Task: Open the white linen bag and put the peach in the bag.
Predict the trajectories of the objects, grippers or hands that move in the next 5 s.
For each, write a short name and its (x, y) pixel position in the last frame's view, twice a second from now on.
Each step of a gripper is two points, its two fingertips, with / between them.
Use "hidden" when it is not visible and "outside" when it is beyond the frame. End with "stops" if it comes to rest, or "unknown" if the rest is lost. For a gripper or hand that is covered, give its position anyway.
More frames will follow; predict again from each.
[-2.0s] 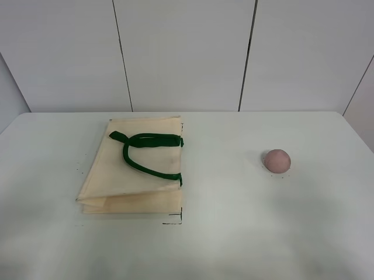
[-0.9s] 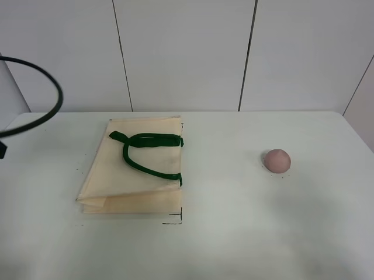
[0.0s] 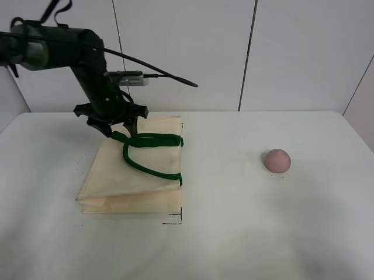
white linen bag with green handles: (136, 166) (136, 166) (136, 166) (136, 166) (136, 166) (135, 164) (133, 159) (132, 154) stops
left gripper: (109, 136)/(134, 136) (118, 148)/(142, 151) (116, 155)/(139, 157) (117, 159)/(140, 161) (127, 161)/(130, 161) (123, 118)/(127, 118) (116, 78)/(121, 78) (108, 53)/(112, 53) (104, 45)/(109, 46) stops
right gripper: outside outside outside outside outside outside outside outside (305, 166)/(354, 164) (270, 150)/(305, 147) (263, 163)/(293, 159)

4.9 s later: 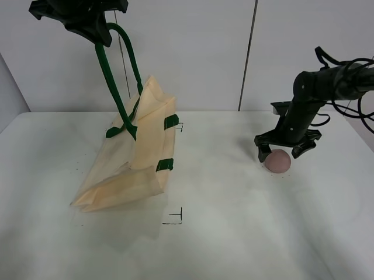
pink peach: (278, 161) (272, 151) (242, 99) (185, 106) (157, 128) (150, 136) (144, 141) (142, 146) (140, 151) stops
right gripper: (261, 162)/(295, 157) (262, 155)/(283, 150) (236, 101)/(254, 95) (180, 108)/(195, 103) (152, 130)/(165, 126) (143, 139)/(156, 136) (142, 144)/(157, 141) (175, 144)/(198, 140) (209, 144)/(238, 138) (258, 139)/(292, 136) (275, 140)/(311, 139)

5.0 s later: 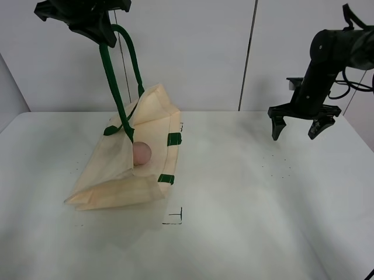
white linen bag with green handles: (131, 156) (131, 156) (131, 156) (132, 161) (132, 166) stops
left gripper: (109, 46)/(113, 47) (108, 46)/(113, 47) (108, 46)/(113, 47) (119, 71)/(123, 71) (130, 113)/(134, 113) (121, 134)/(135, 136) (91, 137)/(115, 139) (51, 128)/(79, 127) (36, 121)/(65, 120) outside outside
right gripper: (275, 140)/(311, 139) (324, 165)/(373, 159) outside outside outside outside outside outside outside outside outside

